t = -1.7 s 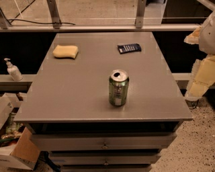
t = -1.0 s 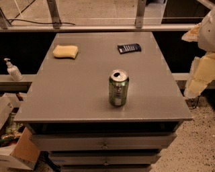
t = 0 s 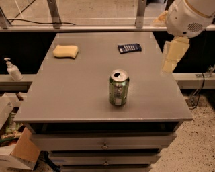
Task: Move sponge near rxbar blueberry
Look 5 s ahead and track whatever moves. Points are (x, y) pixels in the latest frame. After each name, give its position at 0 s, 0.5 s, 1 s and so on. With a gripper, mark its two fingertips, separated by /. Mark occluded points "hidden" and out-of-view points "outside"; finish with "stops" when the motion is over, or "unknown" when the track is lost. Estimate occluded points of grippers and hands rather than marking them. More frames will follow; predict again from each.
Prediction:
robot gripper: (165, 75)/(153, 23) (151, 68)/(134, 17) (139, 63)/(119, 11) (123, 60)/(98, 8) (114, 59)/(89, 7) (101, 55)/(83, 7) (91, 56)/(80, 11) (83, 58)/(78, 17) (78, 59)/(77, 19) (73, 58)/(75, 23) (68, 57)/(74, 27)

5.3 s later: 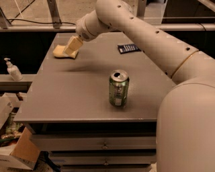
yellow sponge: (66, 52) (66, 52) (66, 52) (66, 52) (66, 52) (65, 52) (65, 52) (69, 51) (73, 51) (80, 52) (90, 56)
robot gripper: (65, 56)/(73, 30) (65, 58)/(72, 34) (65, 59)/(71, 37) (65, 61)/(71, 39) (64, 62)/(70, 41) (64, 59)/(68, 43) (66, 56)/(68, 47) (70, 55)/(72, 47) (74, 54)/(76, 46) (81, 56)/(83, 48) (91, 60)/(93, 51)

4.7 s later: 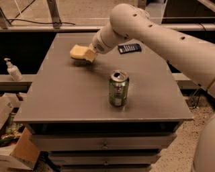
yellow sponge: (83, 53) (93, 57) (100, 58) (105, 57) (113, 59) (123, 63) (132, 66) (134, 62) (134, 58) (132, 55) (132, 55)
robot gripper: (83, 57)/(86, 48) (94, 62)/(97, 53) (102, 63)/(104, 54) (107, 62)/(110, 53) (115, 64)/(118, 55) (123, 68)/(127, 58) (132, 72)/(136, 61) (134, 68)/(137, 58) (134, 63)/(137, 54) (132, 60)/(136, 51) (132, 60)/(135, 51)

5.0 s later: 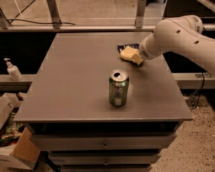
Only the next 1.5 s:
robot gripper: (132, 60)/(135, 51) (132, 60)/(135, 51) (131, 60)/(135, 50) (127, 66)/(137, 47)

